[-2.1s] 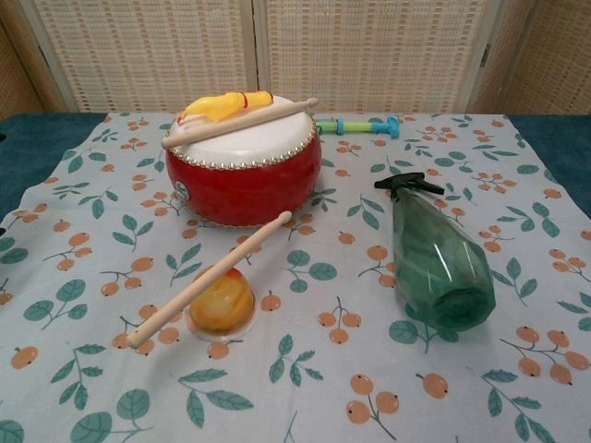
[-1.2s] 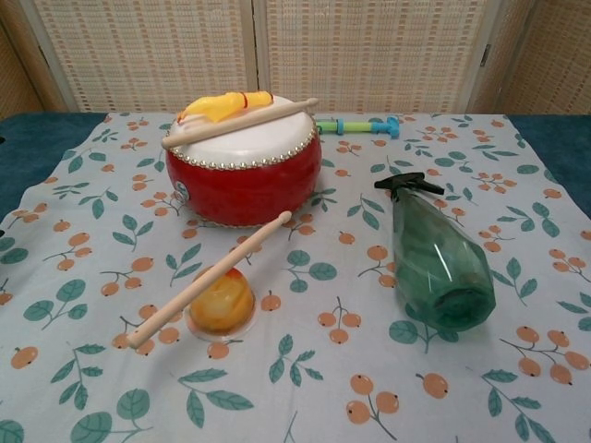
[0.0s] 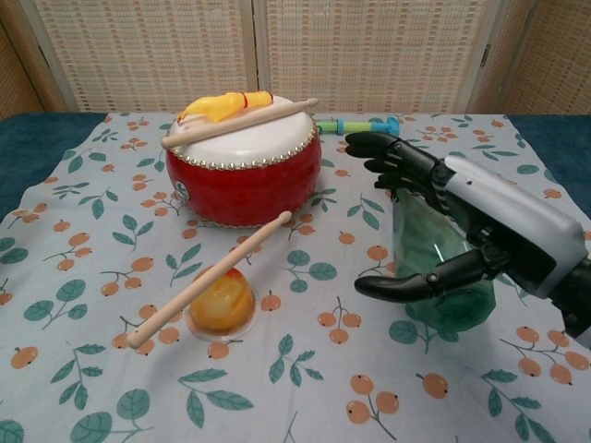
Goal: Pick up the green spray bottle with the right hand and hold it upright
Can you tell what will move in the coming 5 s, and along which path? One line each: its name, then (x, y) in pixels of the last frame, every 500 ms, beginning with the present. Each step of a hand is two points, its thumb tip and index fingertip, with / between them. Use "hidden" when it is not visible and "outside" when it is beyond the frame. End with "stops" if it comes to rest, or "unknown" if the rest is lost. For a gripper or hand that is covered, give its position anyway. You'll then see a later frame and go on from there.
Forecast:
green spray bottle: (437, 256) (437, 256) (437, 256) (445, 252) (468, 243) (496, 236) (512, 224) (519, 207) (518, 196) stops
right robot hand: (356, 284)/(347, 138) (338, 275)/(346, 146) (345, 262)/(360, 156) (349, 278)/(360, 184) (392, 286)/(396, 202) (473, 299)/(457, 209) (559, 315)/(525, 215) outside outside outside (567, 120)/(567, 59)

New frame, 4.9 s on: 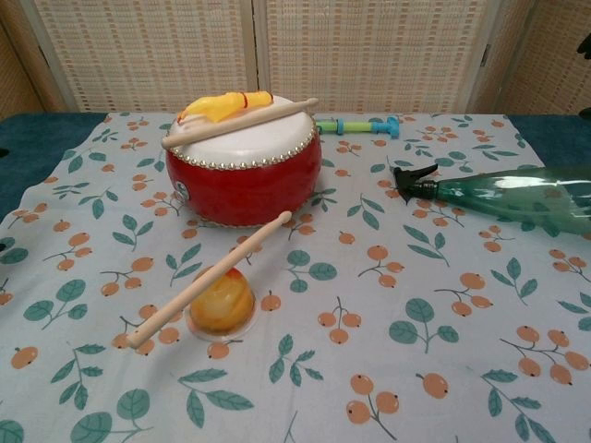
green spray bottle: (516, 196) (516, 196) (516, 196) (516, 196) (516, 196) (517, 198) (514, 190) (509, 169) (502, 131) (476, 100) (462, 126)
right robot hand: (580, 114)/(579, 50) (486, 154)/(490, 117) (474, 187)/(479, 154) (471, 197)/(476, 163) (467, 206)/(465, 171) (459, 212)/(466, 184) (456, 197)/(468, 169) (457, 164)/(473, 133) (464, 109)/(487, 70) (469, 59)/(497, 19) (473, 90)/(501, 52)

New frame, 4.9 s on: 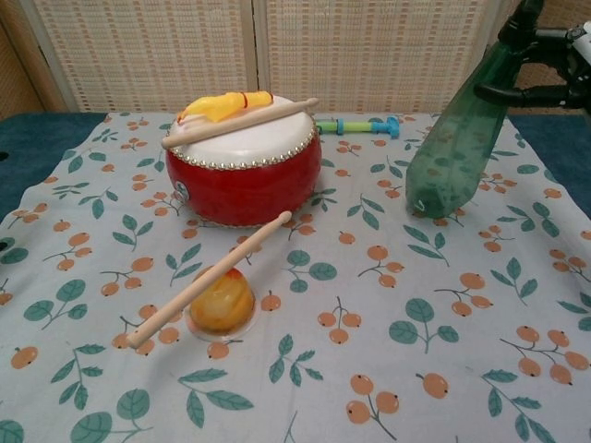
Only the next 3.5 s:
green spray bottle: (464, 126) (454, 127) (448, 126) (449, 121) (446, 124) (443, 129) stops
right robot hand: (476, 90)/(503, 52) (465, 90)/(492, 55) (457, 88)/(485, 55) (454, 79)/(482, 46) (447, 84)/(474, 45) (438, 99)/(470, 44) (455, 131)/(479, 55) outside

